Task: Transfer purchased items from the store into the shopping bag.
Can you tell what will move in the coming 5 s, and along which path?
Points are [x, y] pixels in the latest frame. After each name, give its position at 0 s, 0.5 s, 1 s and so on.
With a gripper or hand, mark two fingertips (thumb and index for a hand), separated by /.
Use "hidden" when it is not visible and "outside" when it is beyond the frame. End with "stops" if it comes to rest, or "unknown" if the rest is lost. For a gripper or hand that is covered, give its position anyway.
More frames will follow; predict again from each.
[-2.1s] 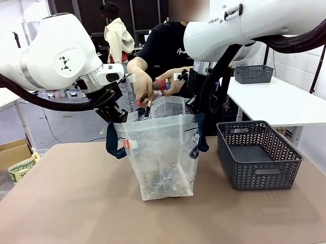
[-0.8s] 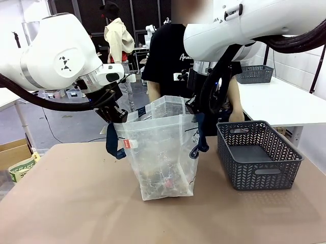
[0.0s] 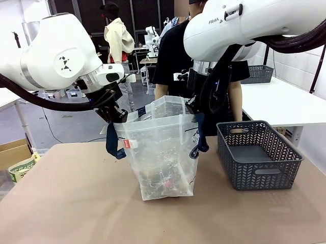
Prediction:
translucent shopping bag: [158, 148] [158, 148] [158, 148] [158, 148] [158, 148] [159, 148] [159, 147] [160, 146] [161, 145] [162, 143] [165, 143]
gray plastic basket: [257, 156] [257, 156] [257, 156] [257, 156] [255, 151] [256, 131] [261, 102] [271, 99] [281, 97] [291, 94] [293, 95]
human hand on the left: [165, 117]/[160, 125] [165, 117]/[160, 125] [162, 114]/[157, 123] [159, 116]/[155, 124] [157, 119]/[153, 127] [184, 113]/[183, 121] [230, 102]/[234, 108] [247, 97]/[253, 103] [263, 92]/[272, 97] [280, 87]/[291, 92] [282, 88]/[293, 93]
human hand on the right: [232, 131]/[237, 138] [229, 128]/[234, 135] [224, 124]/[228, 131] [232, 121]/[233, 128] [236, 119]/[235, 127] [234, 105]/[232, 112] [234, 85]/[229, 90] outside outside outside outside
robot's left gripper: [123, 133]/[123, 133] [123, 133]/[123, 133] [123, 133]/[123, 133] [123, 133]/[123, 133] [123, 133]/[123, 133] [123, 133]/[123, 133] [125, 131]/[125, 131] [130, 128]/[129, 128] [130, 128]/[130, 128] [140, 125]/[139, 125] [148, 125]/[148, 125]
robot's right gripper: [197, 125]/[197, 125] [197, 125]/[197, 125] [197, 125]/[197, 125] [197, 125]/[197, 125] [197, 125]/[197, 125] [197, 125]/[197, 125] [196, 125]/[196, 125] [193, 123]/[193, 123] [193, 122]/[193, 122] [184, 120]/[183, 120] [177, 118]/[177, 118]

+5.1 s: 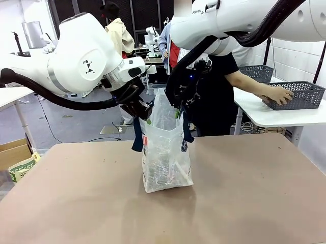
translucent shopping bag: [165, 143] [165, 144] [166, 145] [168, 147] stops
gray plastic basket: [254, 74] [254, 74] [254, 74] [254, 74] [254, 74] [254, 74] [254, 74] [254, 74] [254, 76] [262, 82] [272, 85]
human hand on the left: [283, 88]/[293, 94] [268, 89]/[269, 94] [221, 134]/[216, 141] [221, 134]/[216, 141] [223, 134]/[219, 141] [226, 134]/[223, 142] [229, 134]/[226, 142] [227, 134]/[224, 142] stops
second person's hand: outside outside outside outside outside outside outside outside [246, 71]/[248, 75] [252, 77]/[254, 81] [260, 79]/[262, 83]
robot's left gripper: [149, 125]/[149, 125] [149, 126]/[148, 126] [155, 125]/[155, 125] [161, 122]/[157, 121] [167, 120]/[156, 118] [170, 118]/[153, 115] [171, 117]/[154, 115] [173, 116]/[154, 117] [175, 117]/[156, 120] [175, 112]/[156, 116] [177, 121]/[157, 125]
robot's right gripper: [177, 118]/[176, 118] [176, 119]/[176, 119] [171, 120]/[171, 120] [170, 120]/[170, 120] [169, 121]/[168, 121] [168, 121]/[168, 121] [167, 121]/[167, 121] [166, 121]/[166, 121] stops

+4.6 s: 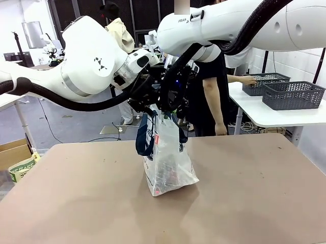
gray plastic basket: [265, 84] [274, 85] stops
human hand on the left: [227, 134]/[223, 142] [225, 134]/[221, 142] [224, 134]/[221, 142] [223, 135]/[219, 143] [222, 135]/[218, 143] [220, 136]/[217, 144] [219, 137]/[215, 145] [219, 139]/[216, 146] [223, 140]/[220, 148] [226, 141]/[222, 149] [232, 142]/[229, 149]
second person's hand: [254, 78]/[256, 82] [261, 79]/[264, 83] [261, 79]/[264, 83] outside outside outside outside outside outside outside outside
robot's left gripper: [176, 112]/[156, 117] [177, 124]/[156, 127] [172, 128]/[157, 129] [166, 129]/[161, 129] [159, 129]/[159, 129] stops
robot's right gripper: [164, 122]/[164, 122] [164, 122]/[164, 122] [164, 122]/[164, 122] [164, 122]/[164, 122] [163, 121]/[163, 121] [163, 121]/[162, 121] [174, 114]/[162, 110] [197, 117]/[177, 109] [220, 109]/[209, 112] [226, 97]/[220, 107] [225, 97]/[220, 107]

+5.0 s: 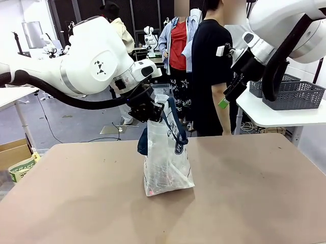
translucent shopping bag: [166, 148] [166, 148] [159, 147] [118, 139] [81, 138] [47, 142] [41, 146] [41, 150] stops
pink-tipped marker: [154, 187] [154, 187] [147, 184] [104, 174] [66, 173] [29, 177] [24, 182] [28, 188] [30, 190] stops
black and white marker: [158, 179] [158, 179] [151, 177] [109, 168] [71, 167] [36, 171] [31, 177] [33, 182] stops
red and gray tool: [169, 179] [169, 179] [160, 178] [118, 169] [79, 168] [43, 172] [38, 177] [40, 182] stops
robot's left gripper: [159, 129]/[159, 129] [159, 129]/[159, 129] [148, 125]/[148, 125] [108, 111]/[107, 110] [59, 117]/[58, 117] [23, 120]/[23, 120] [24, 137]/[23, 137] [24, 136]/[23, 136] [27, 135]/[21, 134] [28, 126]/[9, 123] [32, 115]/[6, 109]

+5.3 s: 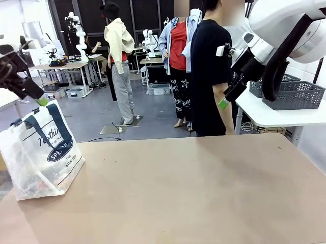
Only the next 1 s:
robot's left gripper: [44, 105]/[25, 98] [63, 99]/[58, 91] [71, 103]/[70, 92]

